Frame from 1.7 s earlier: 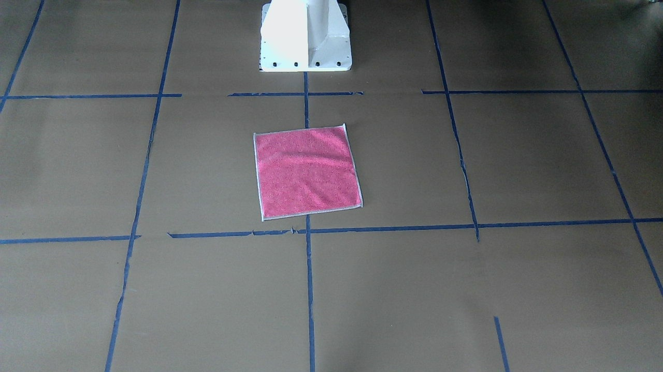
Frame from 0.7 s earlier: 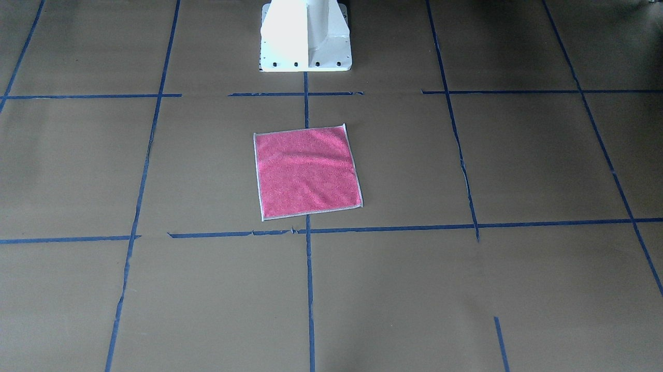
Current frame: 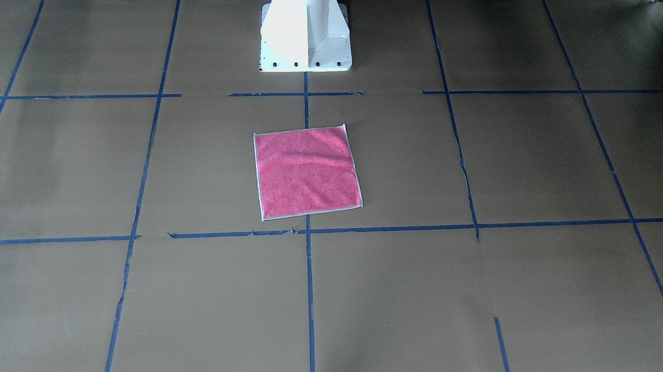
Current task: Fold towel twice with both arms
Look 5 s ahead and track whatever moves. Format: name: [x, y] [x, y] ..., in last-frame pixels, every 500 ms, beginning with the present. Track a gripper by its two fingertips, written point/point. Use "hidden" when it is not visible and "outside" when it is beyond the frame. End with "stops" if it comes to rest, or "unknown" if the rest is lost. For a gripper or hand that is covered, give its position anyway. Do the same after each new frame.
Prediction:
robot's left gripper: outside [633, 157]/[591, 136] [541, 141]/[505, 124] [442, 122]/[409, 112] [378, 108]/[350, 105] [360, 114]/[344, 115] [354, 121]/[339, 123] [351, 125]/[335, 127] [350, 128]/[335, 130] [344, 131]/[338, 132] [341, 132]/[341, 132]
robot's right gripper: outside [38, 151]/outside [131, 137]/[92, 149] [206, 131]/[170, 138] [260, 125]/[225, 126] [268, 131]/[235, 132] [270, 133]/[238, 132] stops

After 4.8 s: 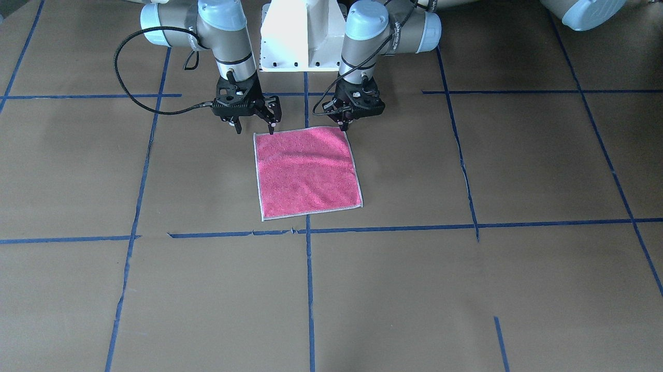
pink and grey towel: [307, 172] [307, 172] [307, 172] [307, 172] [307, 171] [307, 169] [306, 167] [304, 165] [304, 169] [305, 178] [306, 186]
robot's left gripper: [341, 132]/[341, 132] [341, 132]/[341, 132] [341, 132]/[341, 132] [341, 132]/[341, 132] [340, 130]/[340, 130] [334, 120]/[333, 120] [334, 105]/[334, 105] [344, 125]/[343, 125] [348, 154]/[348, 154] [350, 171]/[350, 171] [364, 195]/[356, 197]
robot's right gripper: [271, 132]/[241, 132] [270, 133]/[244, 132] [267, 136]/[244, 135] [256, 137]/[256, 137] [258, 134]/[258, 134] [260, 118]/[259, 118] [259, 106]/[259, 106] [252, 124]/[252, 124] [252, 155]/[252, 155] [257, 179]/[257, 179] [251, 205]/[245, 204]

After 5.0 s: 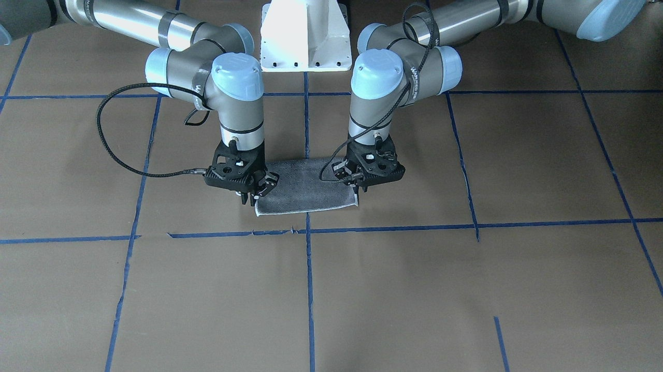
pink and grey towel: [306, 186] [306, 186] [306, 186] [306, 186] [306, 186] [306, 186] [306, 186] [306, 186] [302, 186] [293, 186] [285, 186]
robot's left gripper: [361, 192]/[355, 193] [383, 206]/[349, 210] [383, 182]/[347, 183] [363, 169]/[339, 171] [359, 168]/[339, 170] [357, 168]/[340, 170] [354, 167]/[340, 168] [347, 167]/[344, 167] [333, 164]/[333, 164] [301, 171]/[300, 171] [271, 176]/[270, 176]
robot's right gripper: [253, 202]/[246, 201] [255, 217]/[221, 213] [240, 203]/[198, 203] [208, 186]/[165, 191] [204, 186]/[161, 190] [203, 186]/[160, 191] [203, 187]/[160, 192] [201, 188]/[158, 192] [197, 188]/[154, 194] [167, 193]/[122, 199] [138, 195]/[92, 201]

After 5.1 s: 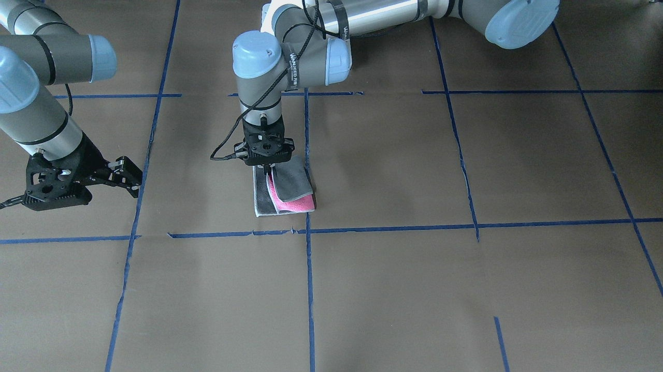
robot's left gripper: [265, 175]/[265, 175] [250, 167]/[250, 167] [258, 166]/[239, 166] [321, 163]/[281, 160] [446, 161]/[405, 151] [582, 156]/[539, 141] outside/[632, 124] outside outside stops
robot's right gripper: [136, 194]/[90, 200] [133, 192]/[87, 199] [132, 192]/[87, 199] [121, 190]/[74, 198] [44, 181]/outside outside outside outside outside stops

